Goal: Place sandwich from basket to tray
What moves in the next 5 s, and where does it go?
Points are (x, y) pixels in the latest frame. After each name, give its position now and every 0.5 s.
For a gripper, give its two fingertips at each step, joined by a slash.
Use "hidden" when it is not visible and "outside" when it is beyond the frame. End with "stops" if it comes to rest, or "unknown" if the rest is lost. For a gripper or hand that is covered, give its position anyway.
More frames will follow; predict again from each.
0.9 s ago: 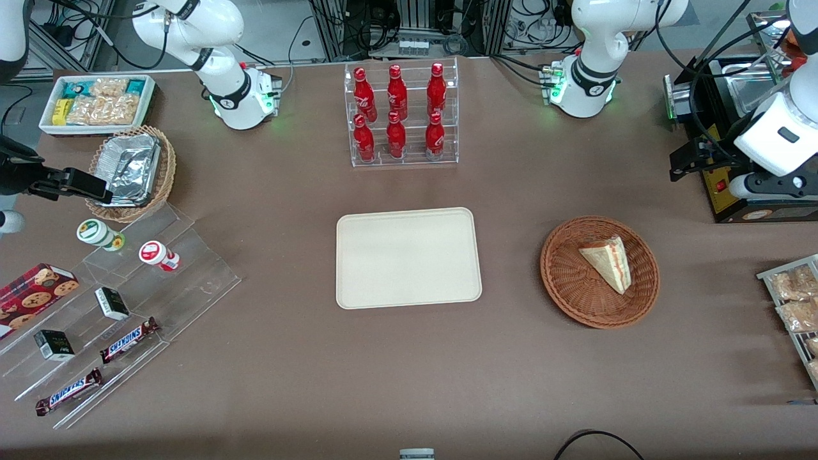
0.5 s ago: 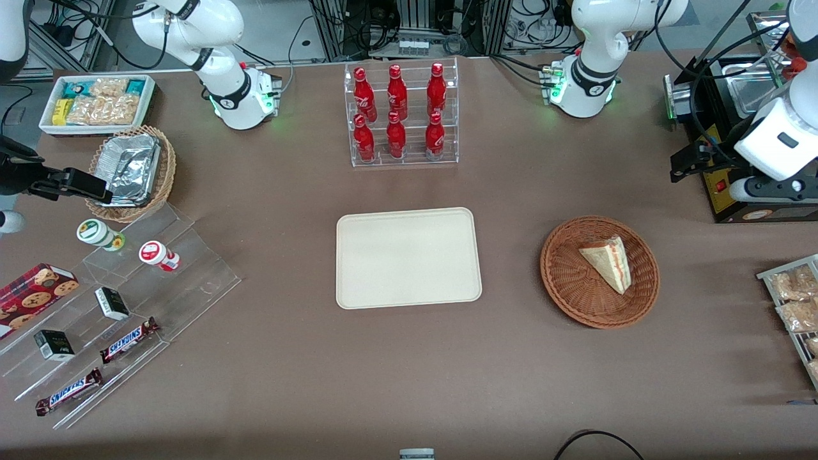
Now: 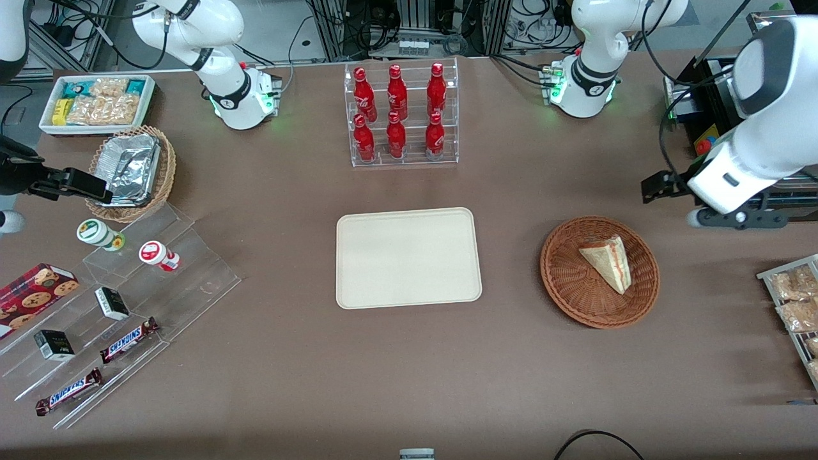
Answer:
triangular sandwich: (608, 262) (608, 262) (608, 262) (608, 262) (608, 262) (608, 262) (608, 262) (601, 259) (547, 259) (481, 259) (425, 256)
gripper: (645, 200)/(692, 201) (613, 227)/(653, 228) (610, 232)/(648, 229) (610, 245)/(641, 229) (605, 250)/(632, 231) (596, 259)/(622, 240) (598, 256)/(612, 245) (595, 247)/(602, 243) (541, 238)/(547, 236) (479, 233)/(485, 232) (420, 229)/(426, 229)

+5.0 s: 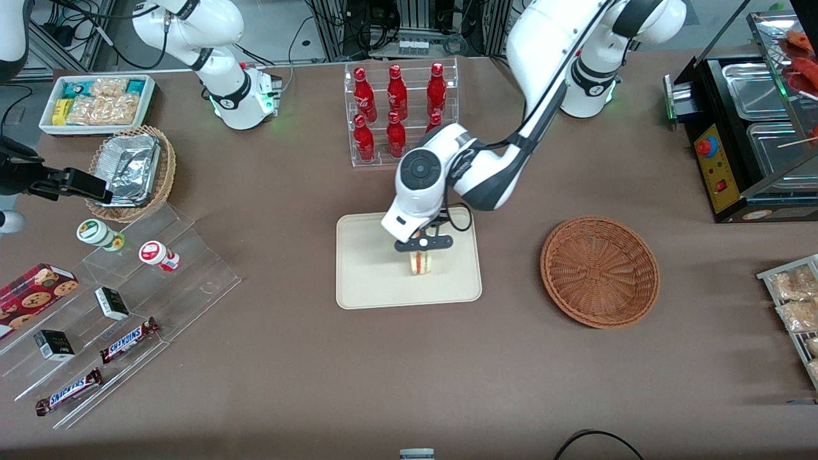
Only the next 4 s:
gripper: (418, 230)/(423, 229) (401, 233)/(406, 233) (408, 240)/(414, 239) (407, 243)/(414, 241) (393, 245)/(423, 237) (393, 227)/(430, 221) (443, 242)/(483, 234) (501, 245)/(544, 241) (556, 214)/(603, 216)

